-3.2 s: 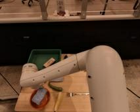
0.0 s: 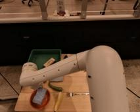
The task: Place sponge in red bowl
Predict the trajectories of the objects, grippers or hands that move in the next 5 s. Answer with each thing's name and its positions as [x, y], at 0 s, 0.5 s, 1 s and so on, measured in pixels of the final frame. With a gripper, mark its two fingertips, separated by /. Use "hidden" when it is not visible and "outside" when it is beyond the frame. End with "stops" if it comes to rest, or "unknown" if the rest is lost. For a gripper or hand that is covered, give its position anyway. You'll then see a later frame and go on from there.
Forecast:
robot's right gripper: [41, 89]/[37, 91] [39, 89]/[38, 90] [40, 89]/[37, 91] [44, 87]/[32, 93] [46, 86]/[30, 95] stops

